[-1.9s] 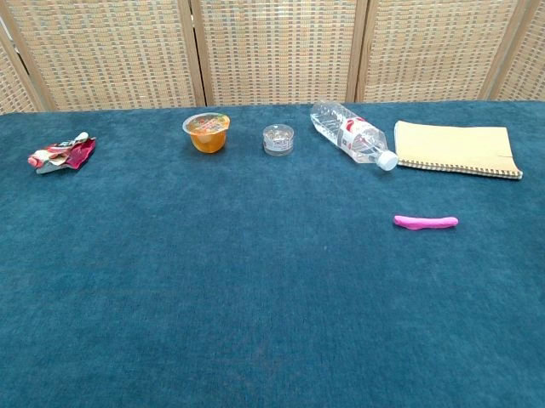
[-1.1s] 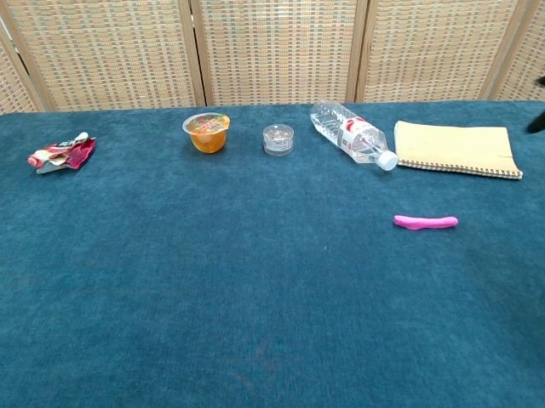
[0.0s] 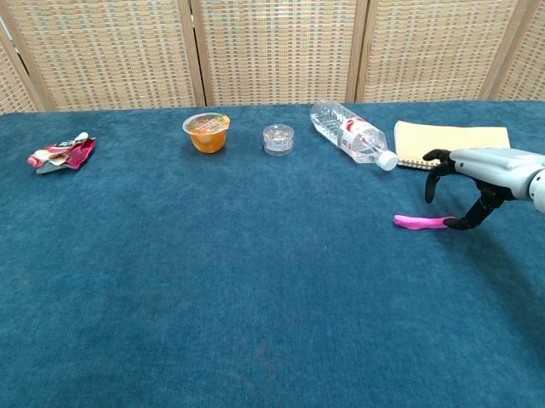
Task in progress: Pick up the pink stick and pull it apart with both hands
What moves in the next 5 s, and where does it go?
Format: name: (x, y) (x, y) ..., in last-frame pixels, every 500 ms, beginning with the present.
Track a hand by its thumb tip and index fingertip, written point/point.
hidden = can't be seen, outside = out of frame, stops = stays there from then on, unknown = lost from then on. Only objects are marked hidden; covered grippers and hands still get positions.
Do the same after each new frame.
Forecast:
pink putty stick: (426, 223) (426, 223) (424, 223) (422, 223) (407, 217) (370, 197) (302, 172) (250, 169) (241, 174) (245, 172) (251, 171)
left robot hand: outside outside outside outside outside (0, 127)/(32, 68) (77, 141)/(112, 82) (189, 157)/(219, 105) (218, 178)/(240, 136) (219, 185)/(237, 148) (229, 180)/(243, 154)
right robot hand: (444, 222)/(428, 201) (440, 225)/(428, 211) (435, 227)/(426, 218) (432, 224)/(425, 218) (419, 216)/(411, 212) (383, 197)/(375, 192) (319, 176)/(313, 170) (270, 175)/(266, 168) (261, 175)/(256, 169) (264, 174)/(261, 167) (269, 173)/(265, 166)

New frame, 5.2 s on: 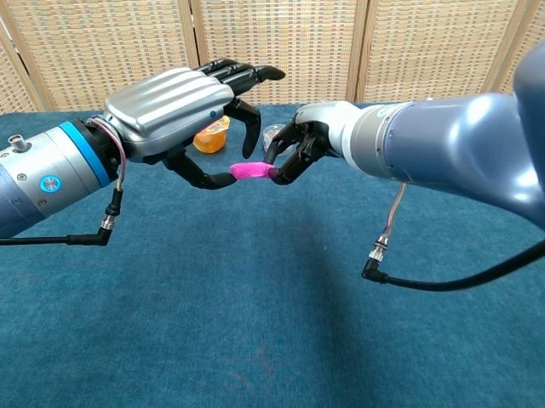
pink putty stick: (253, 171) (258, 173) (262, 173) (266, 173) (268, 172) (268, 170) (267, 168) (268, 168) (269, 165) (266, 156) (251, 139)
left robot hand: (235, 178)/(246, 156) (244, 184)/(255, 163) (254, 184)/(262, 164) (260, 184)/(271, 164) (265, 184)/(275, 165) (266, 182)/(274, 164) (264, 178)/(269, 162) (262, 173)/(266, 159) (259, 167)/(261, 152) (236, 150)/(236, 137) (192, 123)/(192, 109)
right robot hand: (270, 173)/(266, 166) (274, 172)/(270, 166) (276, 172)/(272, 166) (276, 172)/(273, 165) (278, 171)/(273, 164) (278, 171)/(274, 165) (278, 173)/(276, 166) (281, 174)/(277, 167) (284, 175)/(281, 167) (295, 168)/(293, 162) (314, 162)/(311, 156)

